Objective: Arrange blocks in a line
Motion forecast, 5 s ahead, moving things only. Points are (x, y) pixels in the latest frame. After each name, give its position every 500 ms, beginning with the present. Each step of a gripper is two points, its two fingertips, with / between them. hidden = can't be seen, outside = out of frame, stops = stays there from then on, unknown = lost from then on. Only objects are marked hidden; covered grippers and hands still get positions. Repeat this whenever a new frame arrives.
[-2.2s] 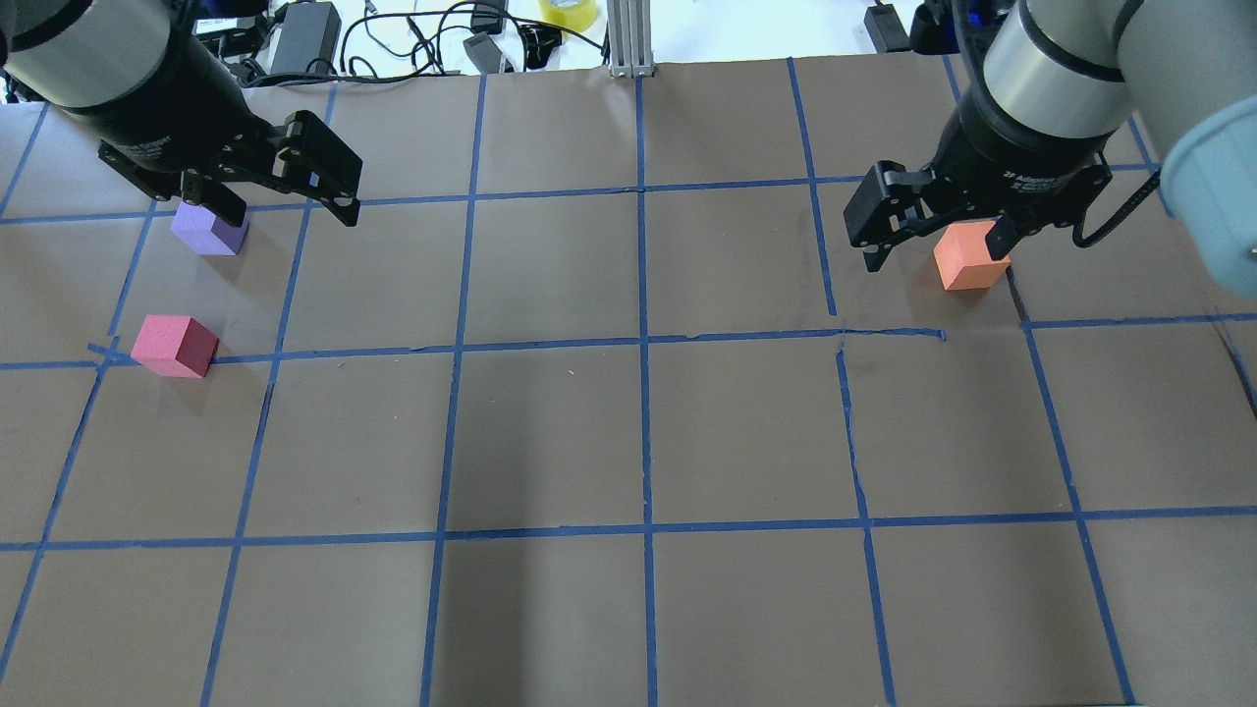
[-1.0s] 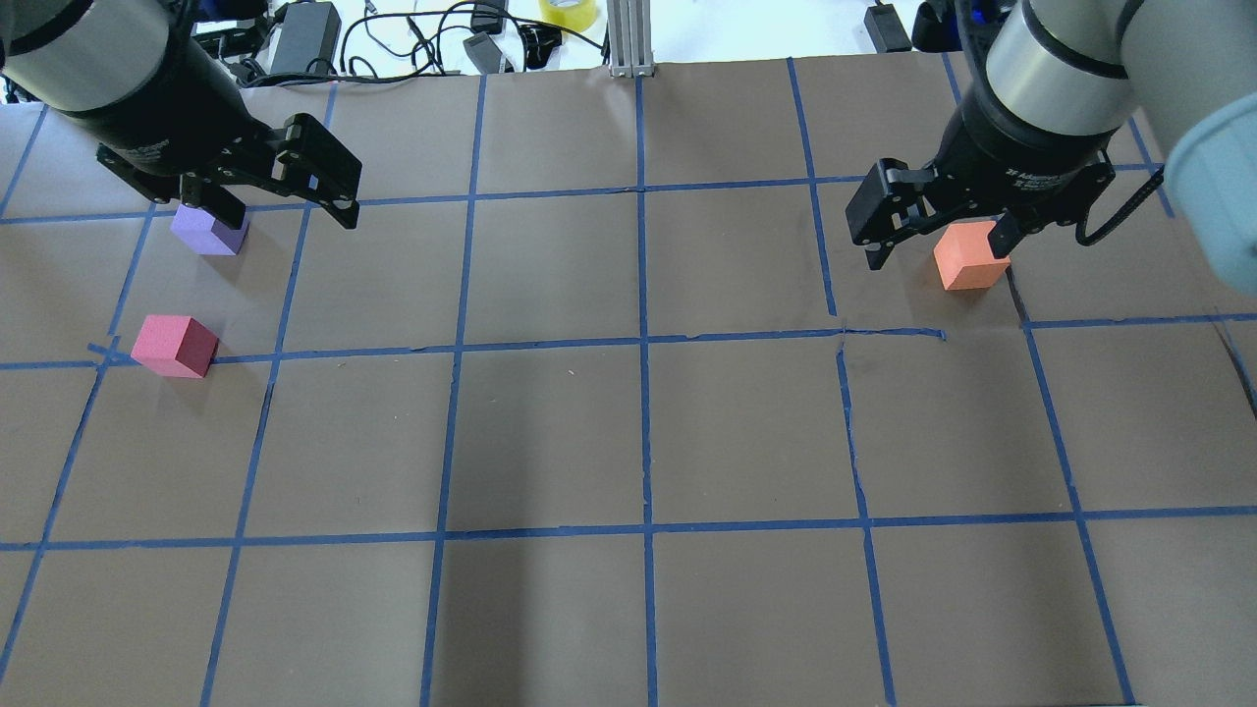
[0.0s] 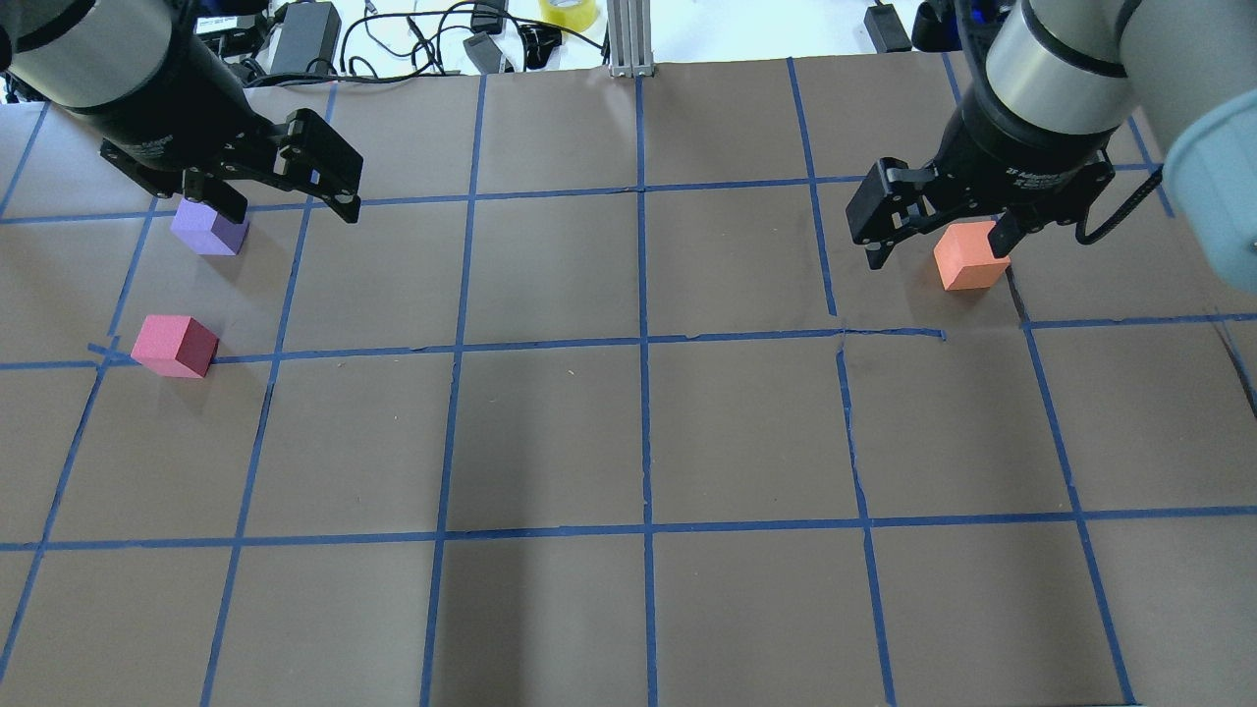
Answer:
robot's left gripper: (251, 216)/(353, 213) (253, 202)/(354, 198) (258, 207)/(358, 202) (259, 207)/(359, 203) (257, 205)/(358, 200) (258, 209)/(360, 198) (260, 211)/(361, 200) (260, 214)/(361, 203) (263, 215)/(363, 204) (261, 200)/(361, 190) (258, 198)/(359, 188)
robot's right gripper: (886, 258)/(1004, 248) (895, 253)/(1013, 243) (952, 229)/(1067, 213) (1027, 213)/(1136, 201) (1017, 212)/(1112, 200) (995, 212)/(1076, 196) (980, 236)/(1054, 223) (975, 247)/(1046, 237) (962, 253)/(1031, 244) (966, 262)/(1020, 256) (971, 245)/(1013, 242)

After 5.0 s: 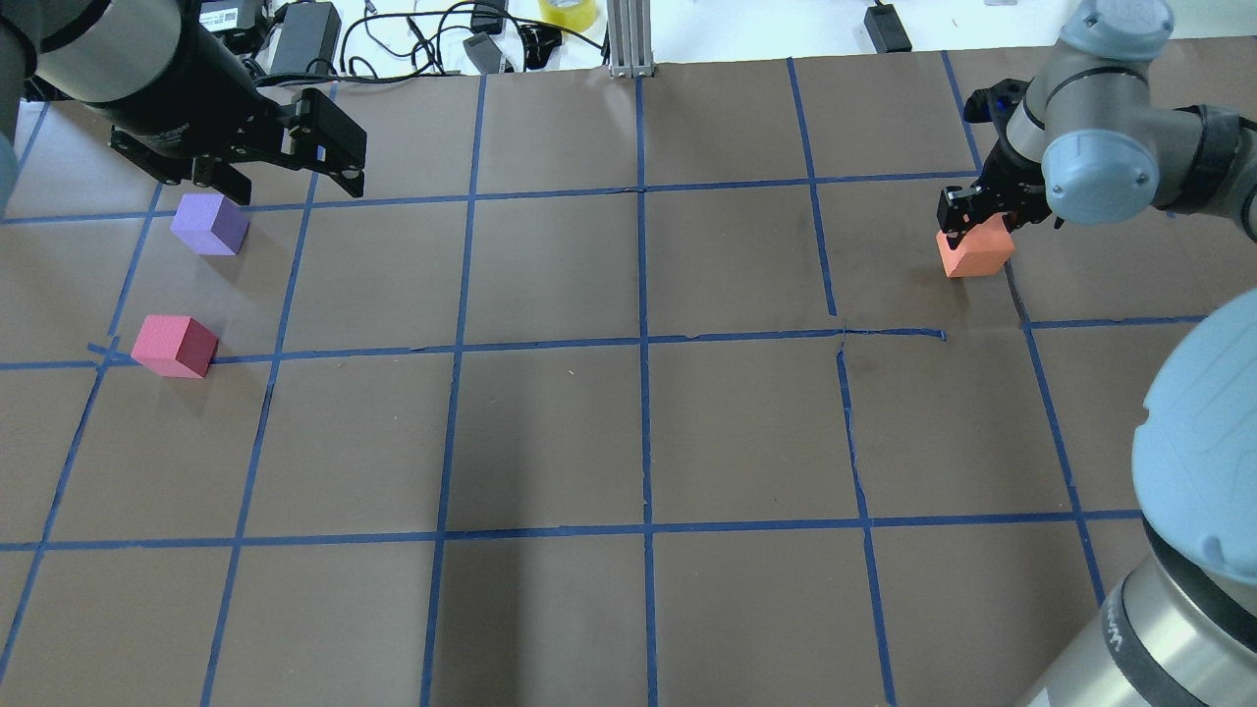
orange block: (974, 243) (903, 223) (716, 227) (643, 249) (612, 266) (603, 276) stops
robot's left gripper: (258, 198)/(359, 188) (257, 198)/(358, 188) (261, 199)/(361, 188) (261, 200)/(361, 188) (261, 206)/(362, 195) (260, 206)/(361, 195) (261, 203)/(361, 193) (246, 180)/(347, 168) (315, 156)/(407, 141) (481, 182)/(556, 168) (562, 231)/(628, 219)
robot's right gripper: (973, 249)/(1016, 245) (864, 212)/(909, 212) (708, 226)/(752, 229) (625, 251)/(666, 252) (605, 273)/(644, 270) (598, 284)/(636, 281) (581, 273)/(645, 269) (609, 217)/(684, 216) (722, 183)/(811, 178) (829, 209)/(929, 203) (845, 217)/(949, 212)

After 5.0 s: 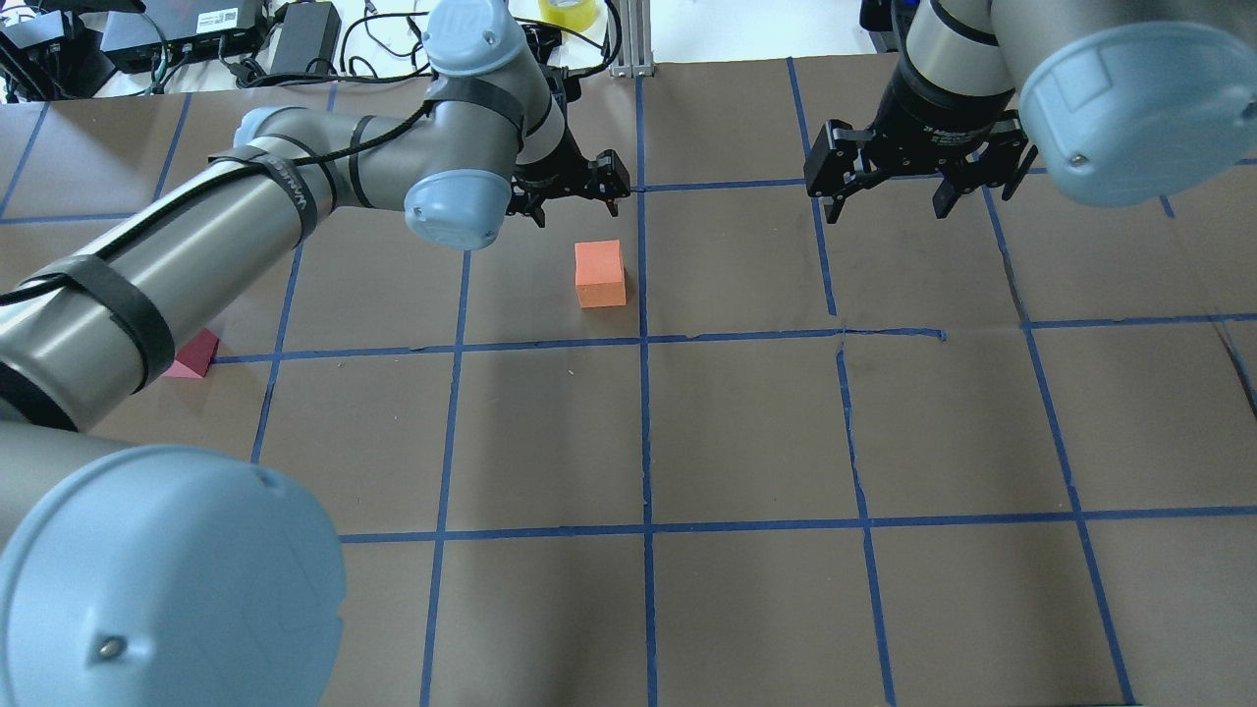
orange block: (599, 273) (599, 273) (561, 257) (518, 240) (402, 242) (284, 245) (166, 247) (173, 263) (189, 279) stops
robot's left gripper: (558, 227)/(624, 215) (578, 265)/(641, 255) (585, 260)/(631, 253) (503, 226)/(531, 221) (314, 197)/(342, 194) (176, 215)/(202, 216) (172, 238)/(197, 238) (190, 258)/(214, 257) (204, 269)/(227, 270) (212, 271)/(234, 272) (217, 275)/(240, 275)
robot's right gripper: (844, 215)/(947, 210) (855, 230)/(962, 225) (862, 233)/(970, 221) stops

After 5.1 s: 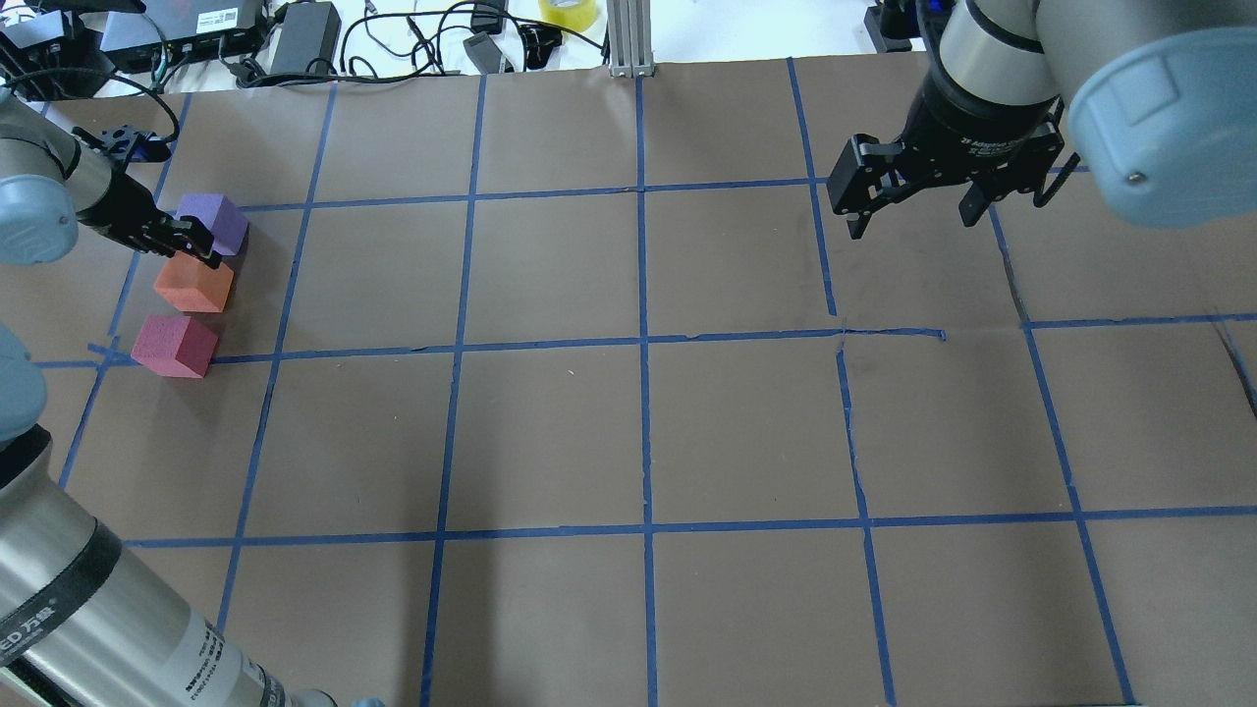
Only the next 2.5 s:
robot's left gripper: (217, 276)/(241, 277) (183, 261)/(238, 259) (97, 253)/(167, 238) (178, 257)/(278, 233) (320, 246)/(423, 239) (312, 228)/(415, 218)

